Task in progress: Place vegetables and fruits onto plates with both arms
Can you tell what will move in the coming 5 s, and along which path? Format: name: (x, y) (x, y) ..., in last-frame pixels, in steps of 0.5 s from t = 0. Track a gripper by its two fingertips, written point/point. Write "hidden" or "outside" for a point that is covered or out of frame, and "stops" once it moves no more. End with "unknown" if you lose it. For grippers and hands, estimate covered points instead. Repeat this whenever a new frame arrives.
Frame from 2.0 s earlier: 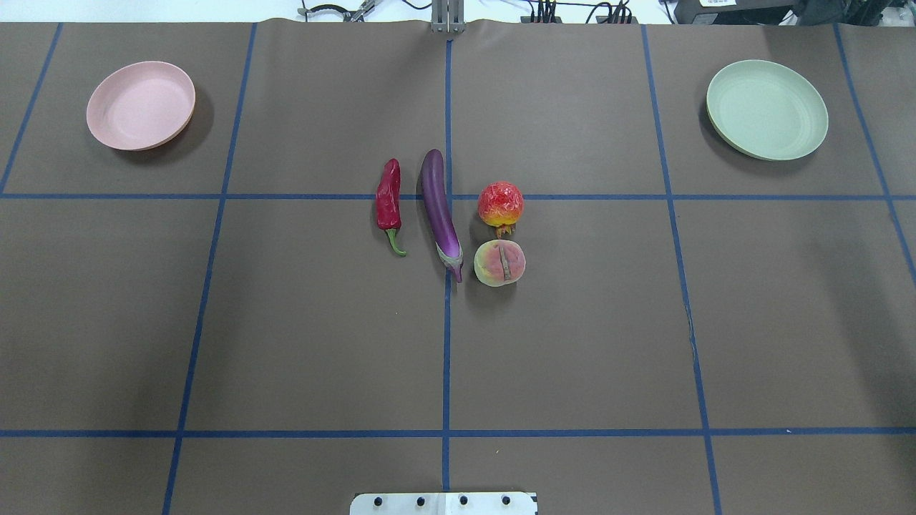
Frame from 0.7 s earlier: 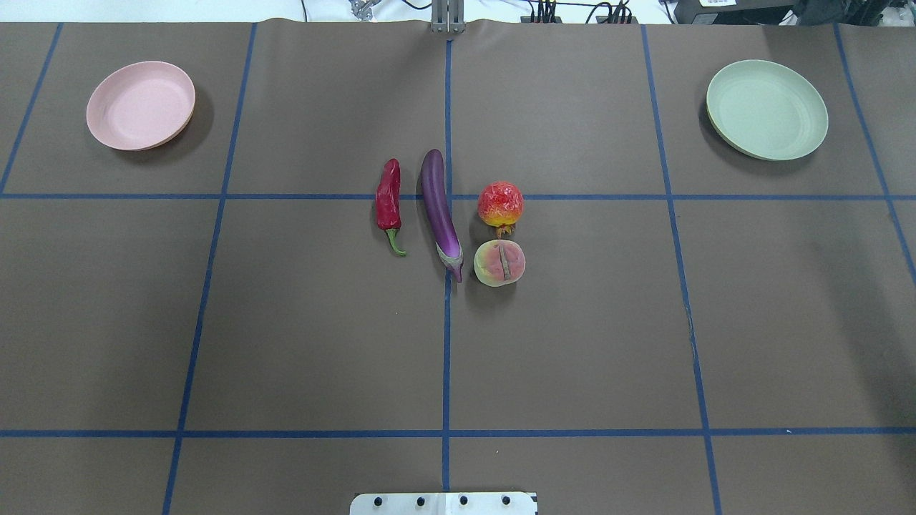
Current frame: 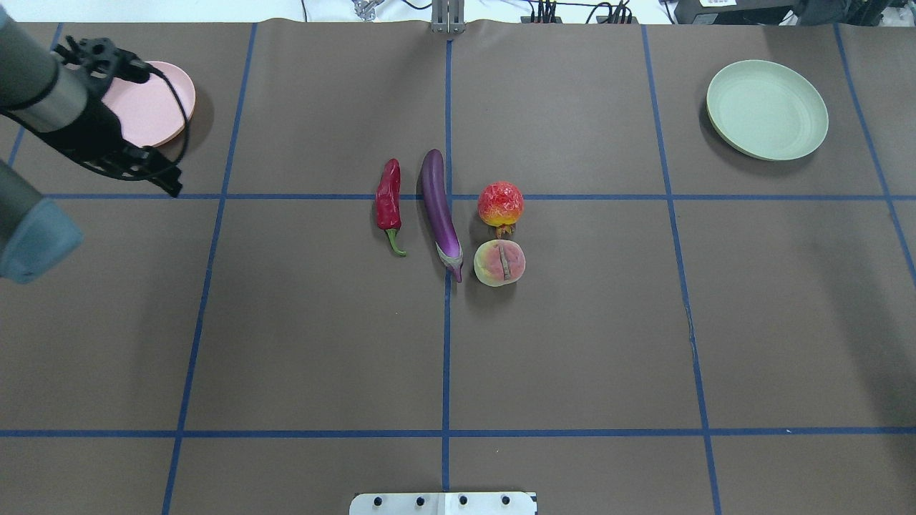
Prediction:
red chili pepper: (389, 203) (389, 203) (389, 203) (389, 203) (387, 203) (380, 197) (345, 172) (275, 125) (202, 84) (126, 65) (124, 87)
robot's left gripper: (122, 173)/(174, 190) (250, 176)/(302, 185) (339, 187)/(388, 189) (365, 196)/(412, 197) (364, 197)/(401, 198) (373, 200)/(393, 201) (353, 170)/(369, 169) (275, 123)/(292, 121) (166, 78)/(184, 76) (116, 66)/(135, 65) (116, 79)/(135, 80)
robot's right gripper: outside outside outside outside outside outside outside (820, 91)/(877, 103) (666, 104)/(725, 119) (582, 125)/(639, 138) (551, 143)/(606, 155)

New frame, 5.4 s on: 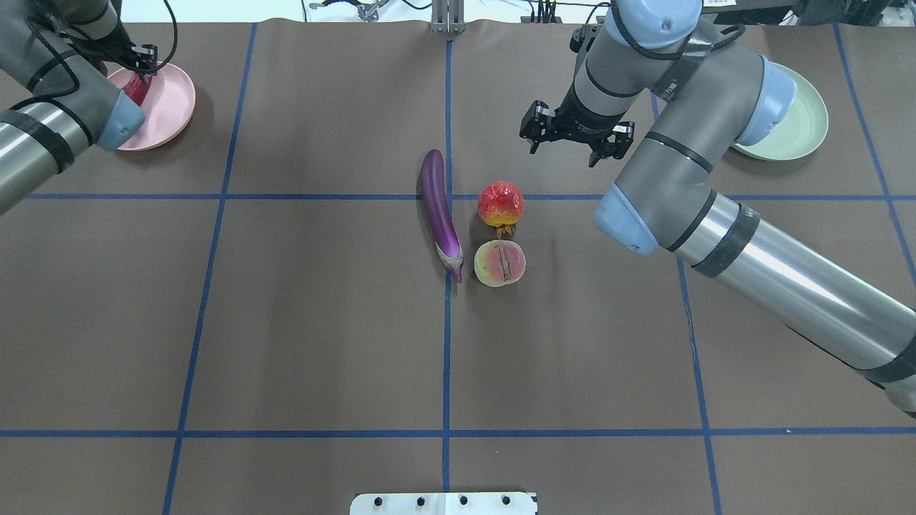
red pomegranate: (501, 206) (501, 206) (501, 206) (501, 206) (501, 206) (501, 206) (499, 201) (509, 148) (574, 104) (652, 81) (710, 72)
robot's left gripper: (106, 74)/(144, 79) (99, 53)/(154, 63) (107, 51)/(162, 60) (110, 52)/(165, 60) (110, 54)/(164, 61) (110, 55)/(165, 63) (115, 53)/(170, 60) (193, 78)/(244, 74) (312, 137)/(364, 129) (392, 182)/(444, 173) (409, 191)/(457, 184)
robot's right gripper: (531, 151)/(584, 163) (493, 153)/(545, 162) (476, 170)/(528, 177) (475, 182)/(526, 188) (474, 196)/(524, 200) (477, 200)/(527, 204) (479, 195)/(519, 199) (490, 144)/(531, 150) (552, 92)/(595, 100) (632, 73)/(674, 73) (690, 68)/(732, 63)

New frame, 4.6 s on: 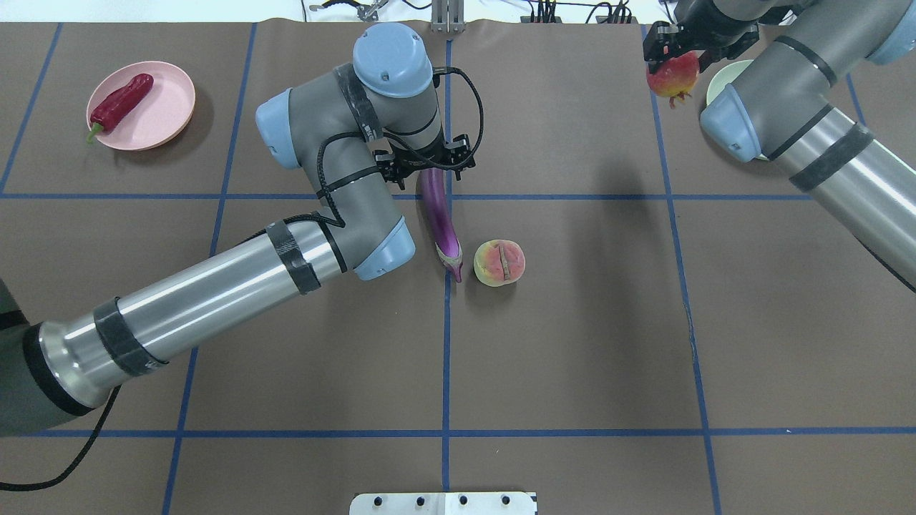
purple eggplant: (441, 213) (441, 213) (441, 213) (431, 196) (407, 154) (340, 102) (246, 56) (162, 30) (141, 46) (151, 71) (150, 91)
red pomegranate: (673, 76) (717, 70) (733, 69) (744, 76) (760, 90) (766, 100) (762, 104) (757, 102) (757, 102) (757, 102) hidden
robot's left gripper: (402, 185)/(453, 177) (409, 192)/(457, 185) (413, 203)/(454, 197) (425, 201)/(446, 198) (403, 155)/(423, 152) (338, 95)/(359, 92) (245, 47)/(268, 47) (160, 19)/(183, 21) (132, 30)/(155, 34) (141, 63)/(162, 69) (145, 88)/(166, 95)
robot's right gripper: (651, 70)/(693, 69) (698, 66)/(740, 61) (716, 67)/(757, 61) (727, 74)/(768, 66) (744, 87)/(783, 78) (746, 102)/(786, 91) (726, 98)/(774, 88) (688, 87)/(738, 88) (617, 112)/(670, 123) (573, 141)/(626, 157) (543, 162)/(596, 181)

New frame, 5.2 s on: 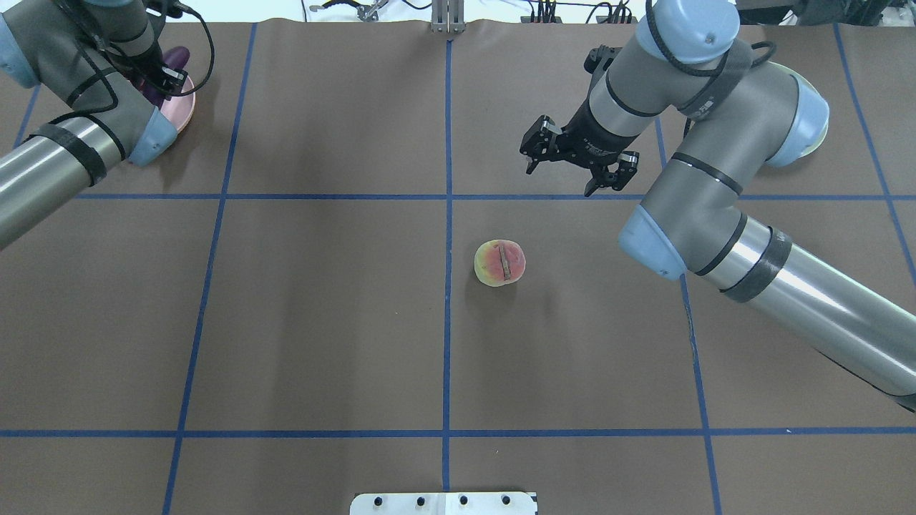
pink and yellow peach: (499, 262) (499, 262) (499, 262) (499, 262) (499, 262) (499, 262) (499, 262) (503, 242) (543, 191) (621, 131) (728, 83)
robot's left gripper: (142, 87)/(167, 96) (121, 57)/(172, 77) (126, 49)/(178, 66) (126, 48)/(178, 65) (126, 48)/(178, 65) (127, 47)/(179, 63) (126, 46)/(179, 63) (133, 42)/(187, 58) (178, 64)/(233, 73) (137, 104)/(192, 113) (78, 120)/(135, 131)
robot's right gripper: (531, 171)/(584, 191) (491, 205)/(544, 224) (476, 241)/(529, 256) (477, 255)/(529, 267) (474, 253)/(526, 264) (475, 257)/(526, 267) (476, 261)/(526, 270) (478, 247)/(524, 256) (512, 183)/(562, 195) (604, 124)/(657, 127) (714, 80)/(766, 74)

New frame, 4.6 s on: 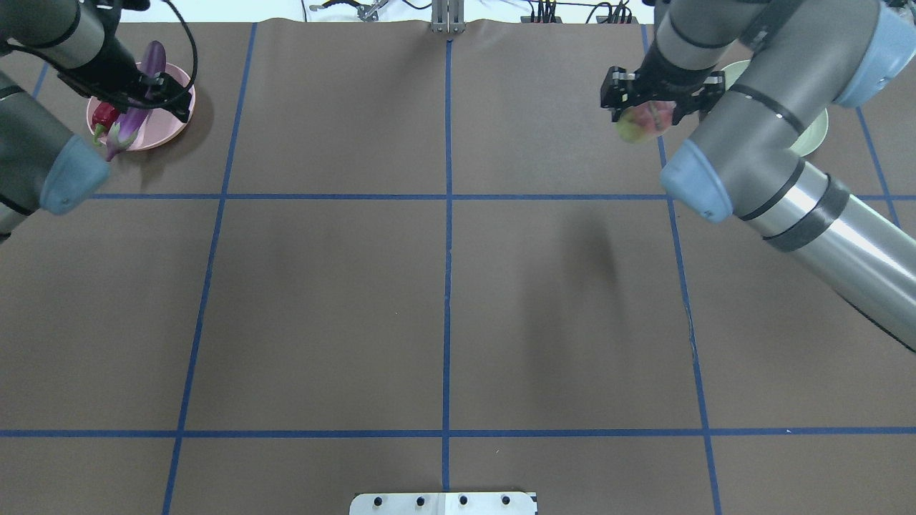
pink and yellow peach: (646, 117) (756, 71) (826, 67) (838, 84) (819, 102) (807, 104) (804, 126) stops
robot's left gripper: (121, 114)/(177, 123) (58, 116)/(116, 129) outside/(24, 131) outside outside outside outside outside outside outside outside
robot's right gripper: (634, 112)/(687, 112) (737, 72)/(788, 64) (813, 70)/(859, 59) (822, 89)/(866, 77) (802, 109)/(844, 96) (798, 102)/(844, 87) (836, 94)/(888, 84) (889, 147)/outside outside outside outside

